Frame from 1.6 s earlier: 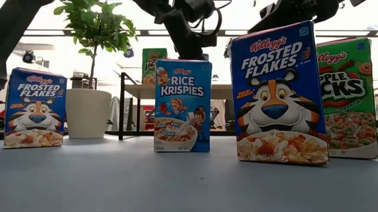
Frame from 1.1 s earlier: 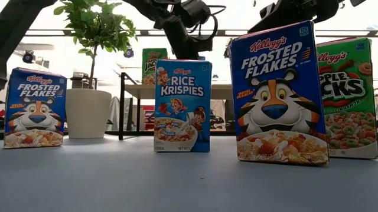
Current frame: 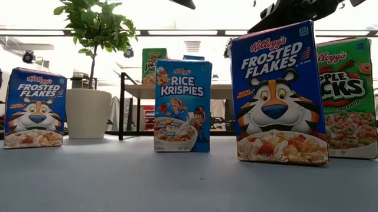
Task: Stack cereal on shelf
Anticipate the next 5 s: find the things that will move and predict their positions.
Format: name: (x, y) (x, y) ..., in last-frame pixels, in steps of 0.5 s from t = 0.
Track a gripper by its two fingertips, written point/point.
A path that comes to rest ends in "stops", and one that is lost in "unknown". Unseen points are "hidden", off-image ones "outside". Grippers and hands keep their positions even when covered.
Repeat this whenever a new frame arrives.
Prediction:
robot's left gripper: (194, 7)/(194, 7) outside outside outside outside outside outside (145, 5)/(145, 5) (65, 59)/(65, 59) (37, 71)/(40, 68) (36, 83)/(38, 83)
robot's right gripper: (249, 29)/(249, 29) (234, 19)/(234, 19) (201, 24)/(201, 24) (187, 45)/(187, 45) (189, 56)/(189, 56) (191, 57)/(191, 57) (190, 53)/(190, 53) (192, 24)/(192, 24) outside outside outside

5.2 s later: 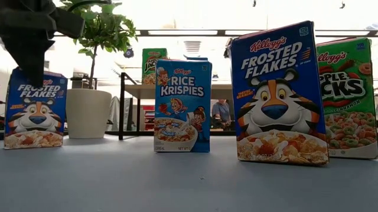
dark blue Frosted Flakes box: (35, 108) (47, 93) (107, 21) (145, 22) (164, 21) (178, 14) (191, 19) (206, 33) (218, 51) (230, 68) (230, 68)
robot's left gripper: (36, 87)/(37, 88) (42, 77)/(42, 77) (101, 2)/outside (139, 5)/(139, 1) outside outside outside outside outside outside outside
robot's right gripper: outside outside (202, 16)/(202, 16) outside outside outside outside (216, 34)/(218, 35) (231, 57)/(234, 59) (231, 62)/(235, 64) (237, 49)/(242, 53)

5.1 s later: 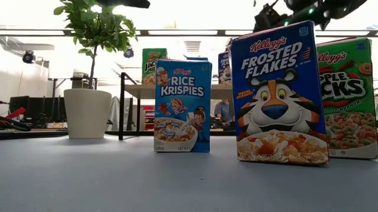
dark blue Frosted Flakes box: (230, 68) (230, 68) (230, 68) (230, 68) (231, 69) (228, 70) (224, 72) stops
robot's left gripper: (148, 4)/outside (147, 15)/(145, 10) stops
robot's right gripper: (239, 45)/(244, 49) (235, 48)/(239, 49) (229, 74)/(235, 71) (233, 73)/(233, 73) (235, 81)/(235, 81) (222, 82)/(222, 82) (220, 80)/(220, 80) (220, 35)/(220, 35) (215, 51)/(215, 51) (218, 53)/(218, 53) (221, 56)/(221, 56)

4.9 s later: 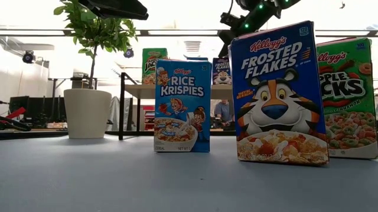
robot's left gripper: (146, 16)/(145, 12) (146, 16)/(145, 12) (146, 16)/(145, 12) (146, 16)/(145, 12) (146, 16)/(145, 12) (146, 16)/(145, 12) (146, 16)/(145, 12) (146, 16)/(145, 12) (146, 16)/(145, 12) (146, 16)/(145, 12) (155, 3)/outside
robot's right gripper: (220, 56)/(220, 56) (223, 49)/(223, 49) (219, 52)/(219, 52) (222, 56)/(222, 56) (224, 56)/(224, 56) (222, 41)/(222, 41) (227, 79)/(227, 79) (229, 79)/(229, 79) (233, 77)/(233, 76) (232, 69)/(233, 68) (232, 30)/(232, 30)

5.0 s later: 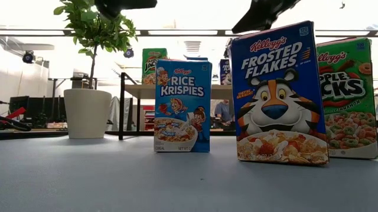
light blue Rice Krispies box: (182, 106) (182, 106) (181, 79) (180, 53) (177, 37) (174, 38) (170, 38) (182, 47) (195, 57) (193, 64) (193, 65)
robot's left gripper: (155, 3)/outside (172, 53)/(171, 45) (175, 73)/(176, 69) (176, 61)/(176, 58) (162, 10)/(161, 4) (160, 15)/(161, 11) (161, 13)/(162, 9) outside (139, 6)/(137, 1) stops
robot's right gripper: (232, 30)/(232, 30) (240, 30)/(240, 30) (238, 30)/(238, 31) (234, 28)/(234, 28) (215, 8)/(212, 20) outside/(180, 17) (175, 2)/(174, 10) (184, 3)/(184, 10) (200, 38)/(201, 42) (198, 46)/(199, 50) (202, 32)/(203, 38)

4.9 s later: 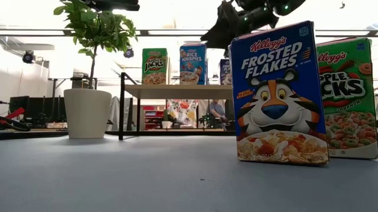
robot's left gripper: (139, 8)/(137, 3) (140, 3)/outside (140, 3)/outside (140, 3)/outside (140, 3)/outside (140, 3)/outside (140, 5)/outside (116, 33)/(116, 18) outside outside outside
robot's right gripper: (201, 38)/(202, 44) (192, 27)/(193, 29) (193, 45)/(193, 45) (196, 41)/(196, 41) (215, 46)/(215, 46) (212, 52)/(212, 52) (219, 45)/(219, 45) (221, 21)/(221, 21) (221, 26)/(221, 26) stops

